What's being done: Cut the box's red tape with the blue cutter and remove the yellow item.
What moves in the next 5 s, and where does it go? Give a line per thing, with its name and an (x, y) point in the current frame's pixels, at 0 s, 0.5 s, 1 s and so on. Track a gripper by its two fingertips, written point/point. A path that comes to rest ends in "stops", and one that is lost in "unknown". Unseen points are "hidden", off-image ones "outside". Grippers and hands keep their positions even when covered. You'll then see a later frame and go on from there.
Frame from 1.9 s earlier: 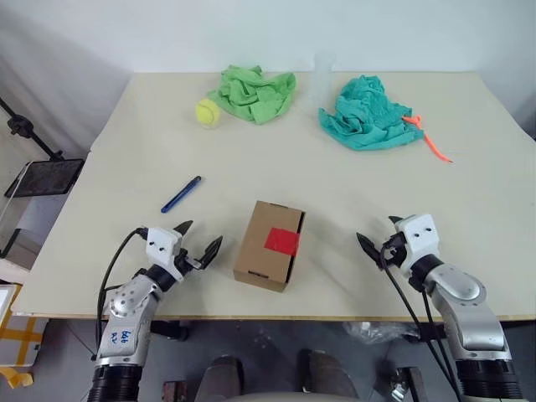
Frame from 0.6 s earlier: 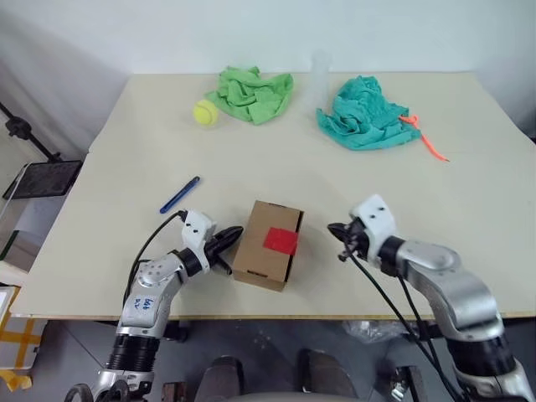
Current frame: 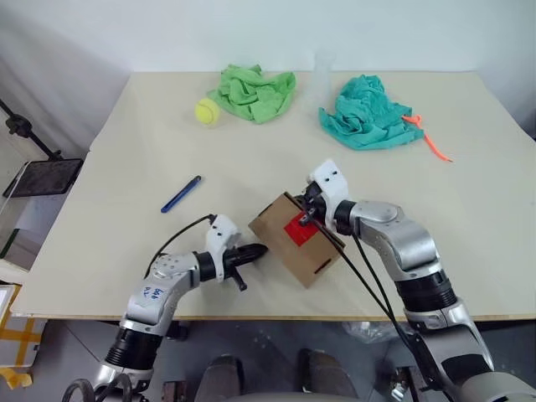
cardboard box with red tape: (296, 240) (298, 237) (302, 236) (305, 236) (309, 242) (316, 247) (320, 248) (315, 247) (319, 248) (315, 247) (312, 246)
left gripper: (266, 246)/(267, 249) (257, 242)/(259, 245) (252, 199)/(254, 201) (271, 206)/(272, 209) (275, 213)/(276, 216) (281, 210)/(282, 218) (261, 191)/(278, 212) (205, 145)/(232, 165) (164, 167)/(190, 183) (159, 186)/(180, 200) (161, 194)/(176, 205)
right gripper: (293, 200)/(295, 198) (360, 173)/(361, 170) (359, 255)/(360, 252) (344, 250)/(345, 247) (349, 257)/(350, 254) (358, 265)/(359, 262) (378, 280)/(401, 258) (400, 211)/(435, 179) (340, 200)/(365, 167) (325, 205)/(348, 173) (321, 204)/(344, 172)

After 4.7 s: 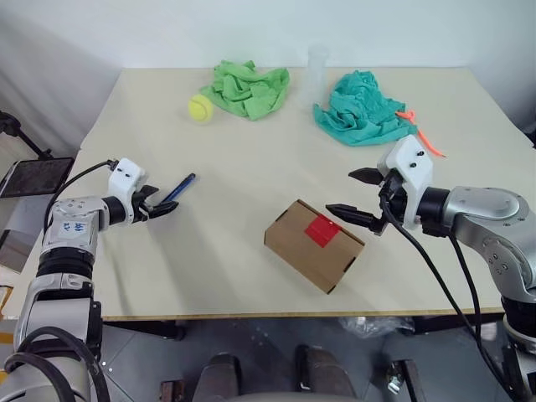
blue cutter: (176, 192) (175, 196) (174, 200) (184, 229) (190, 251) (189, 254) (190, 253) (191, 252) stops
left gripper: (159, 189)/(179, 203) (163, 197)/(175, 206) (167, 205)/(170, 209) (176, 235)/(178, 239) (181, 256)/(184, 260) (182, 258)/(184, 262) (182, 257)/(185, 262) (184, 257)/(186, 261) (185, 256)/(187, 260) (187, 254)/(190, 259) (189, 253)/(191, 257)
right gripper: (325, 206)/(348, 174) (318, 203)/(341, 170) (312, 201)/(333, 167) (251, 209)/(262, 185) (211, 231)/(211, 222) (203, 239)/(201, 233) (203, 240)/(202, 235) (206, 240)/(204, 235) (208, 240)/(206, 235) (203, 244)/(202, 239) (199, 246)/(199, 241)

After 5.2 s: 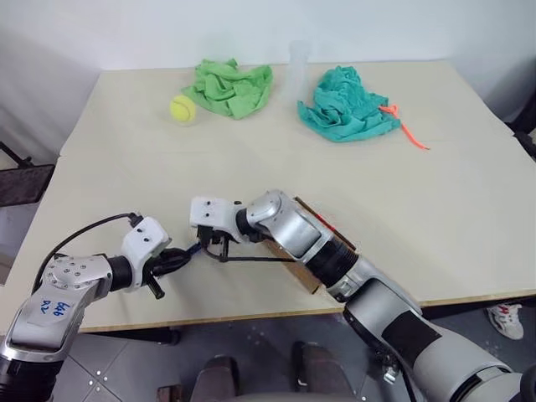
cardboard box with red tape: (306, 245) (306, 245) (306, 245) (306, 245) (306, 245) (312, 245) (312, 245) (314, 245) (317, 245) stops
blue cutter: (193, 250) (209, 199) (237, 189) (242, 188) (259, 172) (286, 145) (331, 173) (342, 188) (341, 199) (344, 201) (353, 199)
left gripper: (189, 253)/(192, 257) (200, 205)/(204, 210) (231, 190)/(235, 197) (235, 190)/(240, 197) (214, 182)/(228, 198) (214, 183)/(235, 211) (283, 213)/(289, 226) (300, 223)/(302, 229) (302, 224)/(304, 228) stops
right gripper: (200, 245)/(199, 240) (256, 181)/(268, 160) (242, 175)/(248, 168) (244, 186)/(245, 182) (263, 169)/(264, 165) (295, 143)/(295, 138) (338, 175)/(340, 167) (346, 191)/(349, 183) (345, 203)/(347, 194) (348, 204)/(351, 196) (356, 202)/(358, 194)

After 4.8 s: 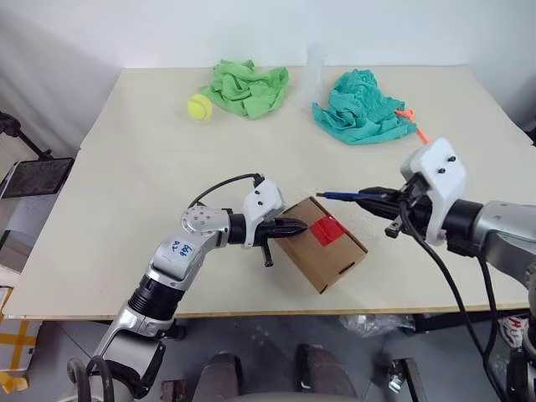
cardboard box with red tape: (319, 244) (320, 245) (321, 247) (323, 248) (323, 249) (323, 249) (324, 249) (326, 249) (328, 248) (330, 243) (327, 239)
blue cutter: (352, 196) (354, 204) (357, 212) (360, 218) (362, 221) (366, 226) (377, 234) (391, 242) (409, 215) (411, 222) (412, 224)
left gripper: (306, 224)/(307, 227) (308, 226)/(310, 229) (311, 228)/(313, 232) (314, 231)/(315, 234) (315, 233)/(317, 236) (317, 233)/(318, 237) (317, 232)/(319, 235) (319, 231)/(320, 234) (321, 230)/(322, 234) (321, 223)/(322, 226) (305, 209)/(307, 212)
right gripper: (355, 199)/(358, 191) (357, 207)/(360, 199) (359, 214)/(362, 207) (361, 221)/(365, 213) (364, 226)/(370, 217) (370, 232)/(379, 222) (384, 240)/(393, 230) (399, 247)/(410, 237) (418, 222)/(429, 213) (411, 230)/(422, 224) (397, 228)/(430, 218)

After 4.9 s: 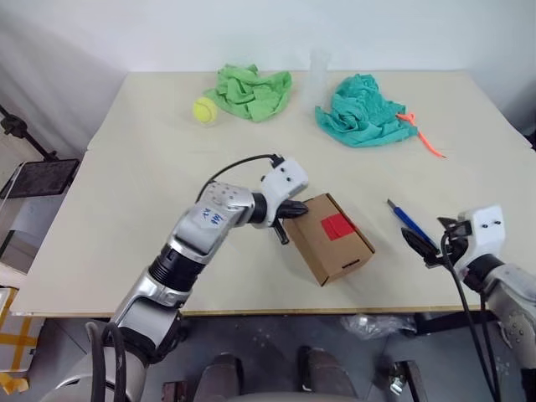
cardboard box with red tape: (327, 239) (324, 238) (321, 237) (314, 233) (316, 232) (317, 232) (318, 233) (322, 233) (321, 233) (319, 233) (316, 232)
left gripper: (307, 207)/(308, 210) (299, 215)/(300, 219) (292, 224)/(293, 227) (282, 224)/(283, 226) (278, 219)/(279, 221) (300, 207)/(300, 210) (309, 213)/(309, 216) (309, 214)/(309, 218) (304, 215)/(304, 218) (297, 216)/(297, 219) (287, 218)/(287, 220)
right gripper: (401, 228)/(437, 218) (379, 227)/(401, 220) (356, 227)/(365, 222) (341, 225)/(342, 222) (345, 215)/(352, 209) (333, 215)/(362, 195) (338, 229)/(367, 211) (347, 245)/(375, 224) (347, 256)/(364, 239) (337, 245)/(345, 238) (327, 233)/(329, 231)

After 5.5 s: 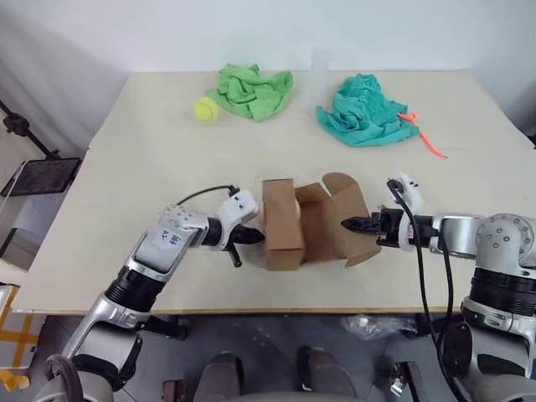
cardboard box with red tape: (318, 221) (335, 203) (336, 200) (337, 199) (341, 204) (345, 214) (344, 217) (342, 203) (315, 181) (331, 182) (337, 182)
yellow fruit with white wrapper: (289, 214) (317, 226) (318, 223) (319, 222) (312, 223) (301, 222) (300, 223) (297, 218) (292, 206) (296, 204) (298, 204)
left gripper: (264, 235)/(265, 238) (270, 203)/(271, 205) (295, 179)/(296, 181) (317, 180)/(317, 183) (302, 202)/(303, 205) (285, 211)/(285, 215) (285, 211)/(285, 215) (281, 205)/(285, 216) (278, 185)/(290, 216) (283, 183)/(294, 215) (292, 190)/(299, 218)
right gripper: (341, 224)/(343, 222) (360, 199)/(362, 198) (359, 195)/(360, 193) (362, 195)/(364, 192) (374, 204)/(376, 201) (378, 216)/(380, 214) (375, 220)/(383, 216) (394, 197)/(429, 183) (413, 182)/(449, 164) (403, 182)/(437, 159) (395, 183)/(428, 153)

